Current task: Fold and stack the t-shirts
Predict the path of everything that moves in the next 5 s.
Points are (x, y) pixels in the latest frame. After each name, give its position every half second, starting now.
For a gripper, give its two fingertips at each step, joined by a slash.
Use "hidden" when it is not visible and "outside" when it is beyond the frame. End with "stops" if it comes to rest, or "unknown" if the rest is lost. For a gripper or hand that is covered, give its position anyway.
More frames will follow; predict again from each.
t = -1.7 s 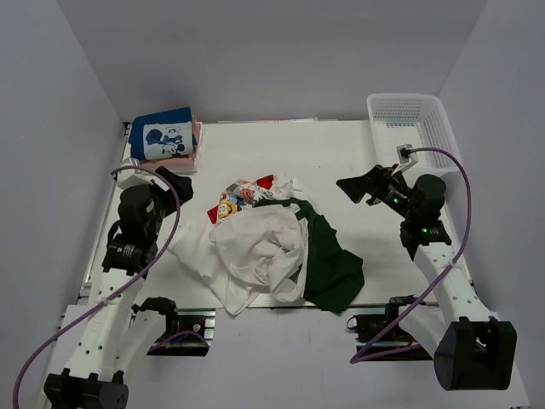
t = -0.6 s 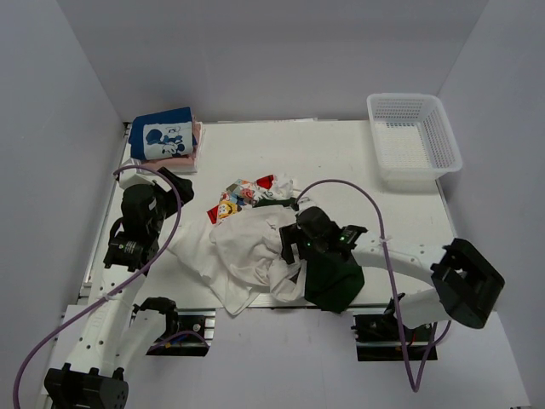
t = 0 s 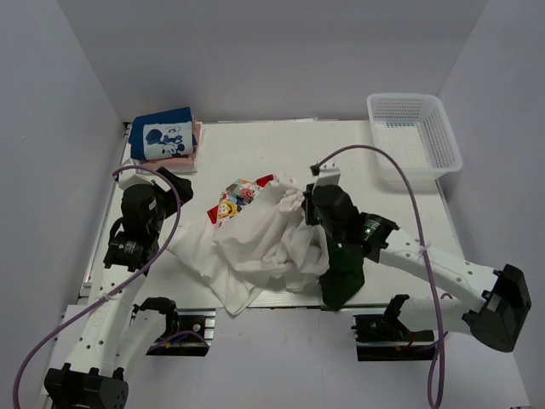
green and white t-shirt: (290, 241) (366, 166) (433, 102) (420, 141) stops
white t-shirt with colorful cartoon print: (272, 226) (277, 229) (280, 231) (280, 231) (280, 231) (280, 231) (280, 231) (282, 223) (309, 164) (418, 85) (420, 132)
robot's left gripper: (165, 196)/(187, 180) (166, 196)/(189, 181) (171, 197)/(194, 183) (173, 197)/(196, 183) (180, 194)/(202, 182) (186, 204)/(208, 191) (181, 212)/(202, 197) (178, 218)/(198, 201) (179, 220)/(200, 203) (181, 225)/(203, 208) (187, 237)/(208, 219)
robot's right gripper: (305, 202)/(306, 201) (372, 82)/(373, 82) (434, 33)/(435, 34) (424, 104)/(447, 112) (368, 107)/(397, 111) (271, 197)/(293, 186) (231, 240)/(247, 219) (242, 226)/(242, 226) (341, 85)/(343, 85) (446, 18)/(449, 18) (404, 135)/(426, 140)

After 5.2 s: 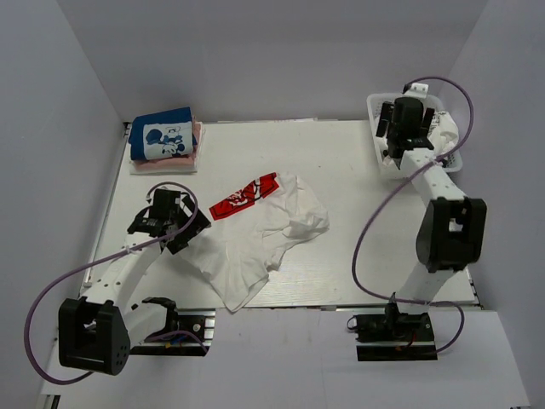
white t-shirt with red Coca-Cola print: (246, 237) (246, 237) (248, 234) (257, 197) (272, 157) (271, 202) (271, 230) (271, 228) (280, 205) stops
robot's left gripper: (187, 243)/(208, 225) (187, 264)/(208, 246) (201, 257)/(201, 257) (196, 185)/(196, 185) (135, 140)/(135, 140) (182, 193)/(203, 180) (175, 234)/(196, 216) (175, 242)/(196, 223) (173, 236)/(194, 217) (189, 234)/(189, 234) (192, 232)/(192, 232)
robot's right gripper: (388, 126)/(416, 131) (301, 190)/(326, 186) (306, 220)/(312, 219) (334, 173)/(334, 173) (420, 123)/(420, 123) (368, 182)/(371, 183) (340, 203)/(367, 207) (308, 227)/(332, 227) (324, 183)/(348, 183) (331, 200)/(357, 202) (336, 232)/(362, 233)

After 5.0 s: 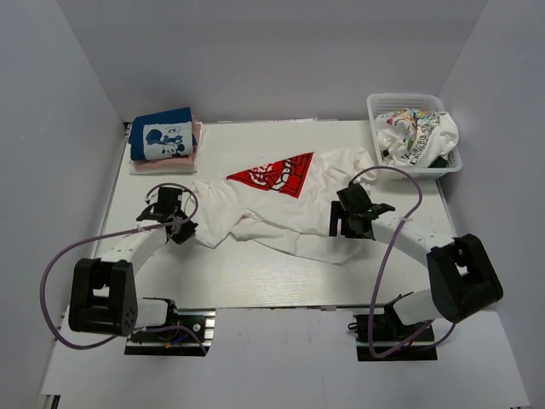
white t-shirt with red Coca-Cola print: (280, 205) (280, 205) (280, 204) (279, 192) (288, 184) (286, 216) (266, 229) (266, 245) (266, 247) (266, 247) (275, 239)
robot's left gripper: (192, 233)/(192, 233) (192, 230)/(192, 230) (193, 224)/(193, 224) (180, 160)/(180, 160) (101, 93)/(101, 93) outside (177, 78)/(177, 78) (204, 159)/(225, 151) (201, 177)/(223, 169) (203, 191)/(224, 183) (201, 186)/(222, 177)
robot's right gripper: (336, 232)/(362, 233) (333, 223)/(358, 225) (341, 225)/(341, 225) (362, 156)/(362, 156) (435, 90)/(435, 90) (497, 127)/(497, 127) (361, 143)/(361, 143) (340, 182)/(365, 186) (346, 188)/(366, 194) (352, 199)/(352, 199) (368, 156)/(368, 156)

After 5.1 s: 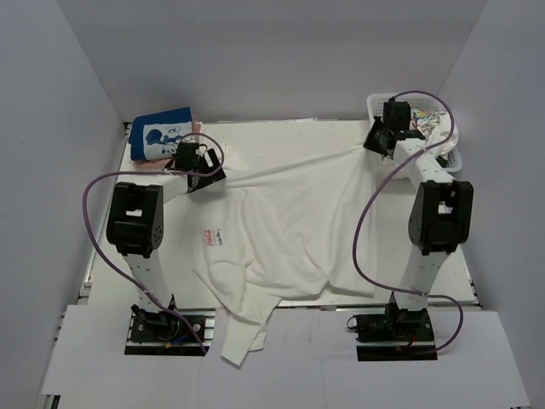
white t-shirt with red Coca-Cola print: (278, 237) (278, 235) (277, 233) (275, 231) (268, 218) stops
robot's left gripper: (201, 185)/(222, 176) (201, 180)/(223, 171) (205, 211)/(226, 201) (202, 219)/(224, 208) (183, 198)/(205, 188) (200, 199)/(224, 190) (220, 278)/(241, 265) (215, 278)/(237, 260) (172, 262)/(194, 247) (208, 221)/(232, 211) (210, 240)/(235, 231)
robot's right gripper: (368, 146)/(368, 146) (345, 150)/(369, 152) (333, 194)/(357, 195) (324, 217)/(347, 220) (322, 196)/(346, 198) (329, 202)/(353, 204) (314, 242)/(337, 241) (318, 237)/(342, 239) (329, 236)/(354, 238) (348, 232)/(374, 239) (346, 222)/(372, 227)

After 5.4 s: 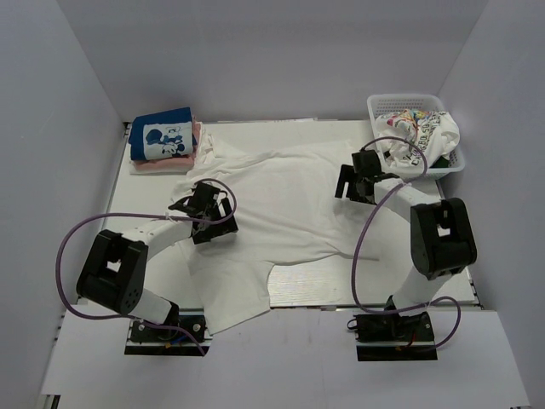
white t-shirt with red Coca-Cola print: (267, 219) (267, 219) (265, 217) (258, 214) (256, 214) (256, 214) (256, 215) (256, 216) stops
robot's left gripper: (210, 239)/(234, 231) (209, 236)/(233, 229) (207, 236)/(231, 227) (203, 235)/(228, 227) (201, 236)/(226, 228) (204, 229)/(230, 222) (245, 213)/(268, 210) (254, 216)/(276, 215) (249, 216)/(273, 216) (246, 212)/(270, 212) (246, 210)/(270, 210)
robot's right gripper: (341, 195)/(365, 199) (343, 192)/(359, 195) (349, 179)/(349, 179) (357, 175)/(357, 175) (337, 138)/(352, 139) (345, 194)/(371, 195) (346, 209)/(366, 211) (359, 218)/(359, 218) (345, 179)/(345, 179) (330, 174)/(353, 176) (321, 160)/(342, 158)

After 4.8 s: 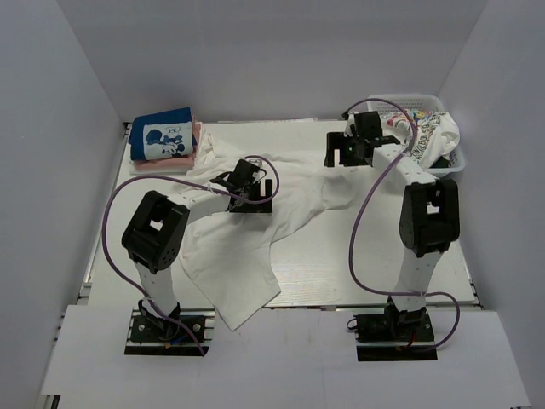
robot's left gripper: (246, 210)/(270, 211) (245, 210)/(270, 210) (245, 210)/(269, 210) (245, 210)/(269, 209) (268, 183)/(290, 186) (335, 182)/(351, 191) (335, 176)/(354, 183) (334, 173)/(353, 178) (331, 168)/(350, 173) (320, 162)/(341, 167) (312, 155)/(335, 161)
robot's right gripper: (326, 164)/(348, 163) (320, 161)/(334, 160) (327, 169)/(329, 169) (337, 164)/(337, 164) (353, 230)/(353, 230) (355, 230)/(355, 230) (358, 239)/(358, 239) (386, 237)/(388, 238) (372, 238)/(401, 248) (356, 222)/(381, 231) (372, 220)/(389, 231)

